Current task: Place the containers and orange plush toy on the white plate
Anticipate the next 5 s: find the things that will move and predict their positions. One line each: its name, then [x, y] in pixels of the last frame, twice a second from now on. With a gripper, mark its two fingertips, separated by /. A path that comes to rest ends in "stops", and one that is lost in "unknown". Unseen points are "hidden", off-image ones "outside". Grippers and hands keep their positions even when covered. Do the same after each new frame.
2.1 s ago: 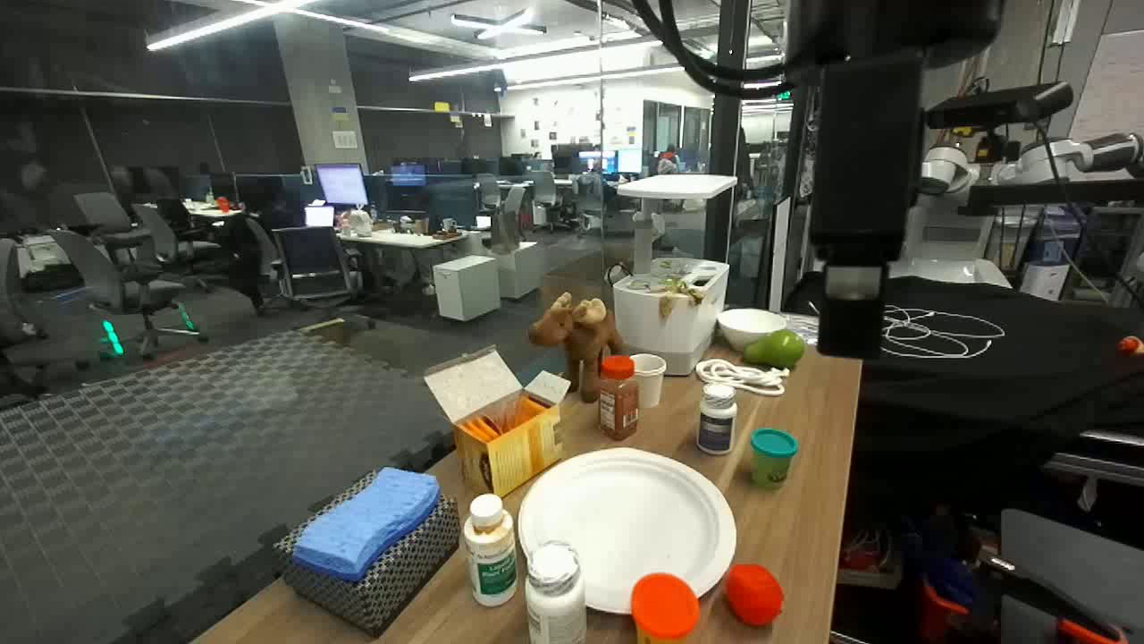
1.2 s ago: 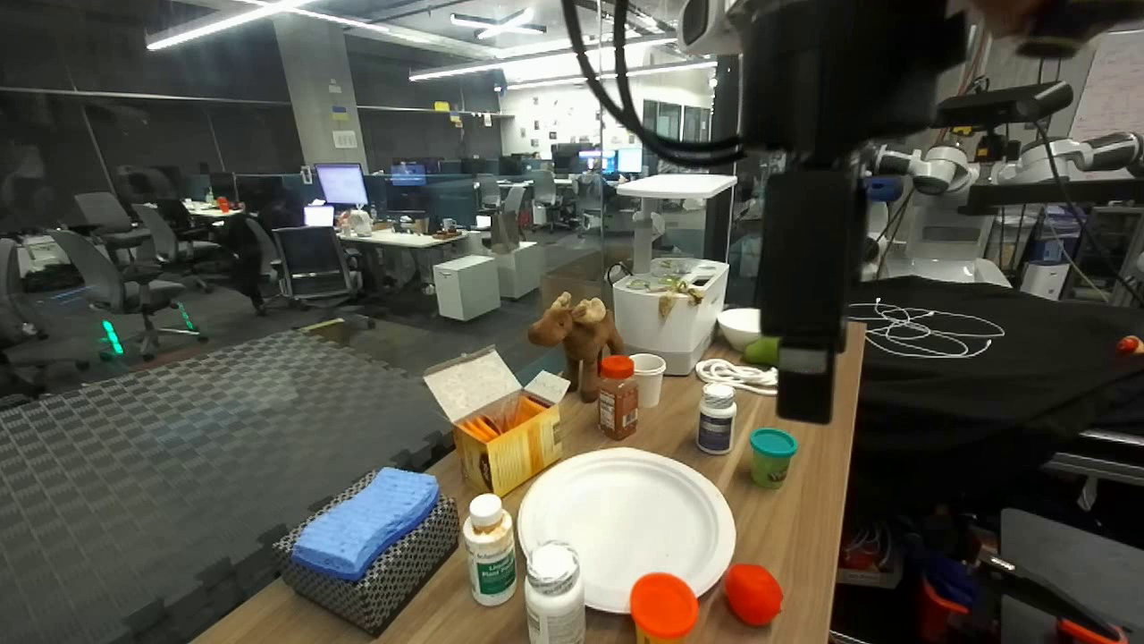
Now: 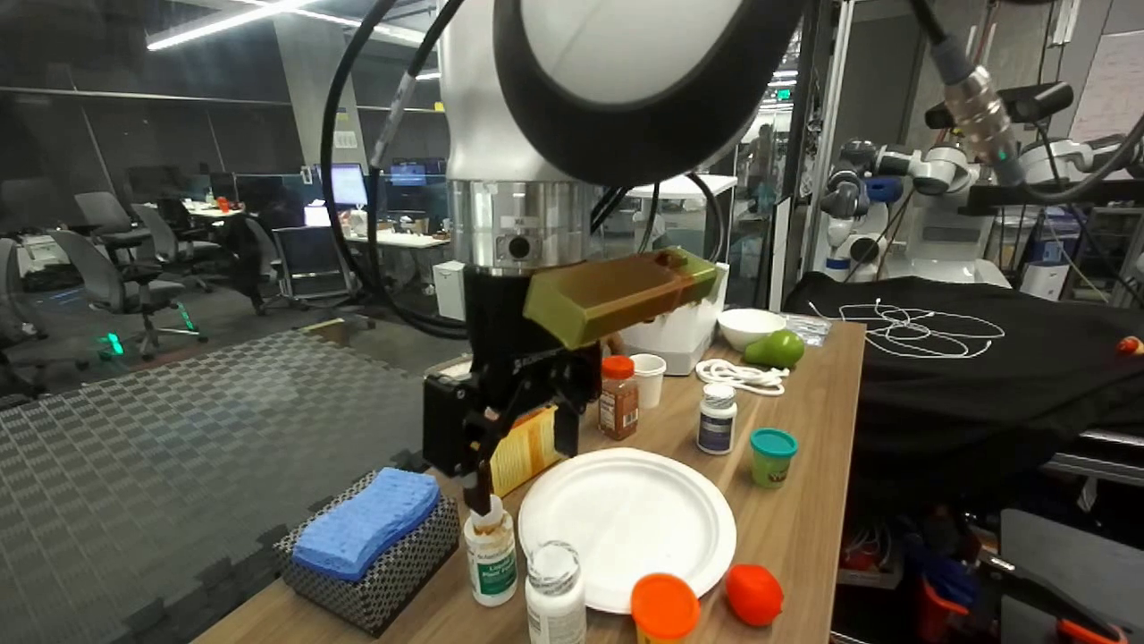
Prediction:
white bottle with green label: [490, 551] [490, 551] [490, 551] [494, 547] [473, 512] [478, 478] [522, 459] [570, 457] [586, 468] [573, 461] [572, 463]
gripper: [564, 450]/[483, 502] [538, 478]/[461, 538] [526, 468]/[454, 521] [505, 500]/[475, 522] [484, 487]/[458, 503] [487, 427]/[462, 441] [526, 417]/[504, 430] [575, 410]/[554, 423] [595, 440]/[575, 453] [580, 428]/[559, 438] [590, 429]/[554, 445]

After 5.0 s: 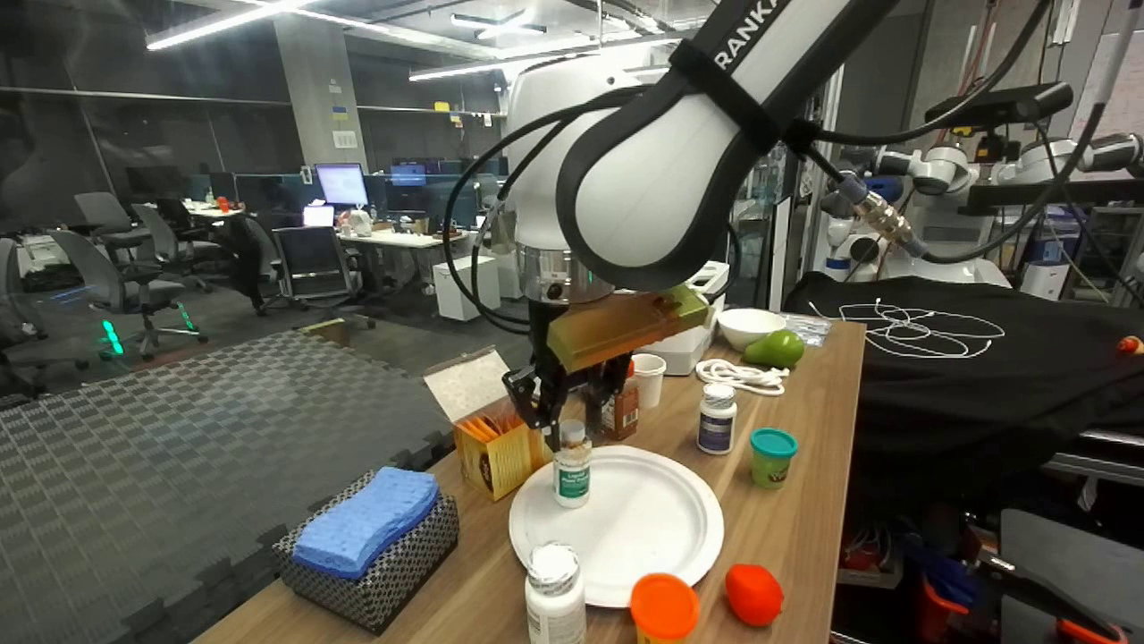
white pill bottle with clear cap: [556, 603] [556, 603] [556, 603] [556, 603] [556, 603] [556, 603] [556, 603] [555, 602] [544, 582] [533, 563] [527, 506]
gripper: [590, 429]/[554, 445] [595, 400]/[527, 430] [560, 425]/[476, 467] [609, 539]/[529, 619] [621, 550]/[549, 637] [610, 523]/[541, 599] [616, 534]/[549, 607] [599, 541]/[531, 609] [569, 559]/[534, 592] [555, 528]/[521, 559] [547, 472]/[516, 497]

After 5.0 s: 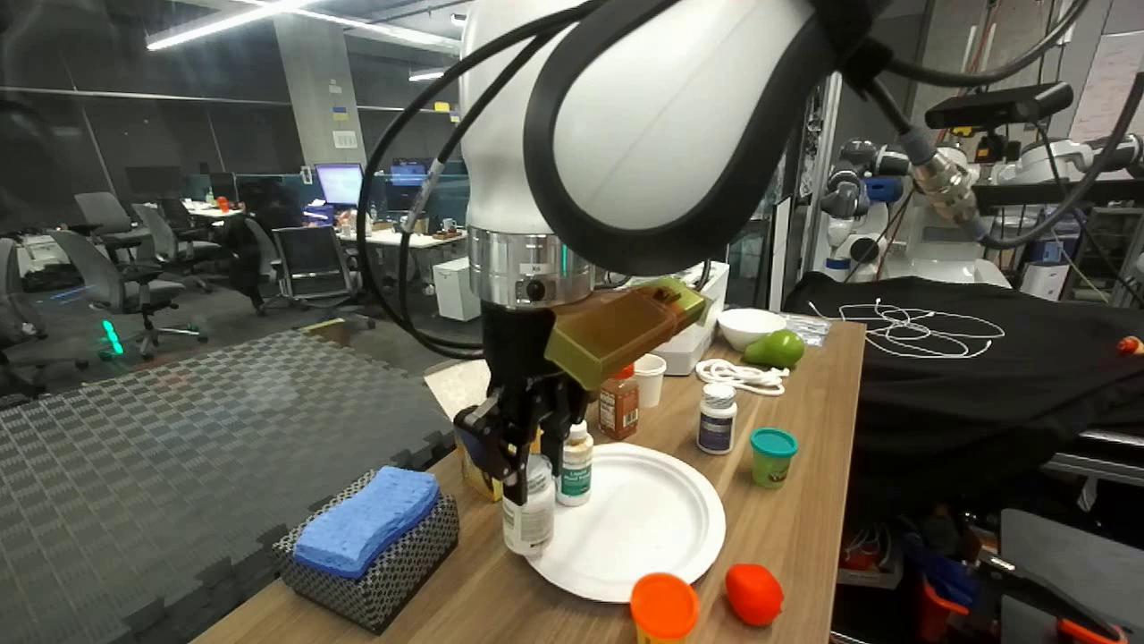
white pill bottle with clear cap: [527, 506] [559, 488] [574, 503] stops
gripper: [547, 472]/[516, 497] [574, 456]/[548, 483] [589, 473]/[563, 501] [595, 464]/[558, 499] [597, 425]/[533, 469] [628, 406]/[558, 450] [706, 456]/[636, 524] [793, 560]/outside [759, 574]/outside [725, 562]/[664, 642] [677, 557]/[610, 629]

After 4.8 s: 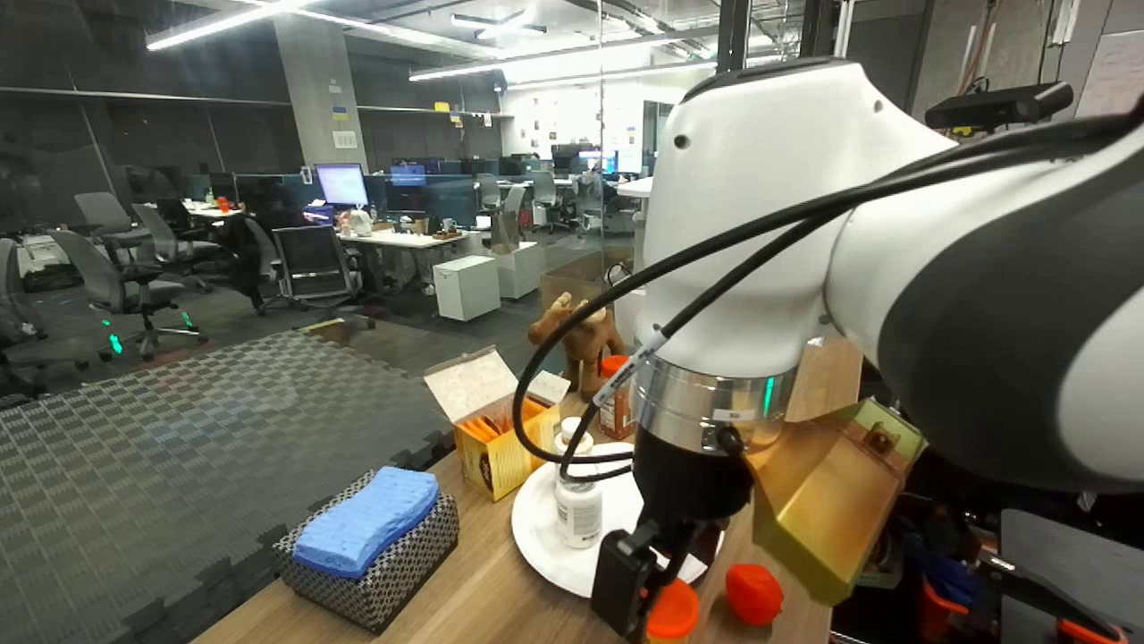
yellow tub with orange lid: [663, 623] [663, 623] [663, 623] [663, 621] [663, 620] [663, 618] [649, 585] [627, 538] [617, 503] [623, 505] [610, 510]
gripper: [694, 559]/[630, 635] [669, 549]/[602, 616] [681, 554]/[615, 621] [683, 556]/[617, 624] [690, 563]/[630, 629] [671, 578]/[632, 617] [659, 558]/[620, 594] [639, 506]/[599, 537] [627, 472]/[585, 498] [635, 473]/[594, 498] [622, 481]/[583, 502]

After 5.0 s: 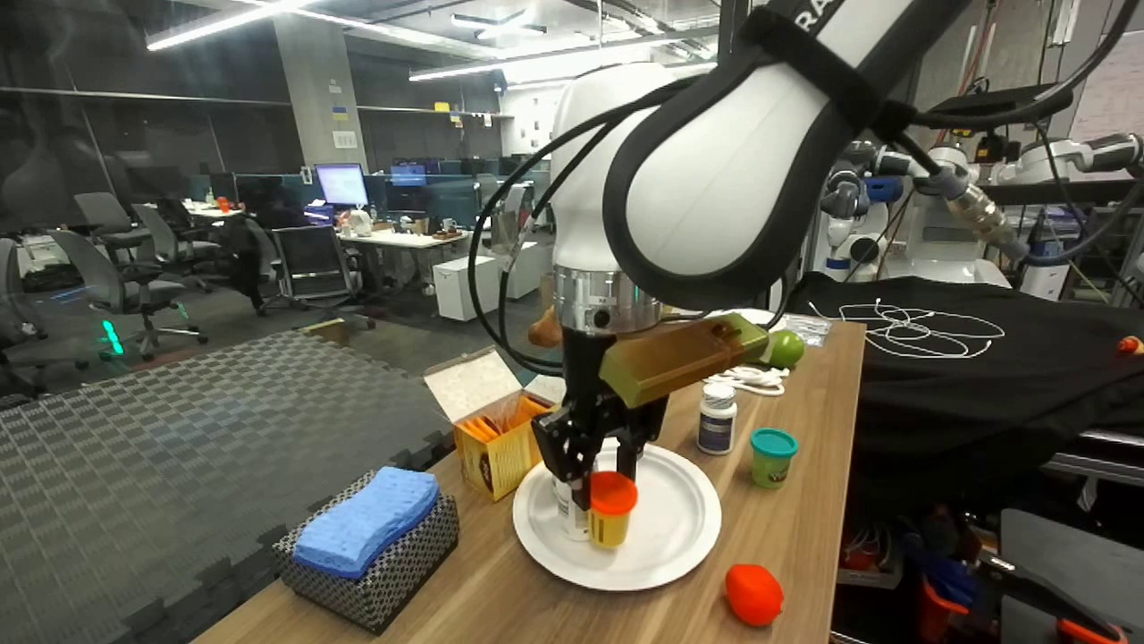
gripper: [622, 481]/[583, 502] [625, 495]/[587, 516] [631, 468]/[565, 505] [614, 399]/[545, 430] [646, 354]/[578, 382] [667, 337]/[600, 358] [660, 331]/[594, 351] [652, 362]/[596, 388] [635, 369]/[584, 395] [629, 334]/[580, 356] [640, 356]/[594, 381]

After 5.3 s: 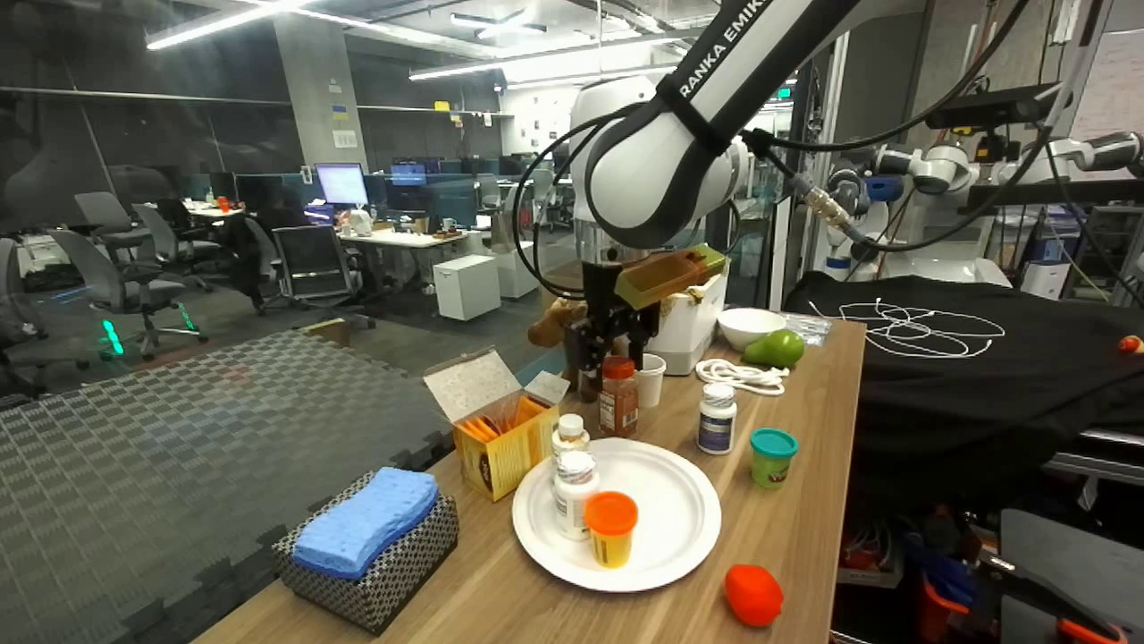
spice jar with red lid: [618, 397] [635, 385] [641, 373] [640, 385] [634, 413] [628, 441] [621, 458] [615, 469] stops
gripper: [635, 368]/[597, 389] [642, 357]/[619, 371] [655, 338]/[630, 353] [650, 356]/[623, 372] [652, 400]/[618, 413] [639, 408]/[602, 416] [649, 433]/[610, 443] [633, 438]/[593, 446] [645, 443]/[591, 461] [651, 416]/[580, 440] [689, 354]/[629, 374]

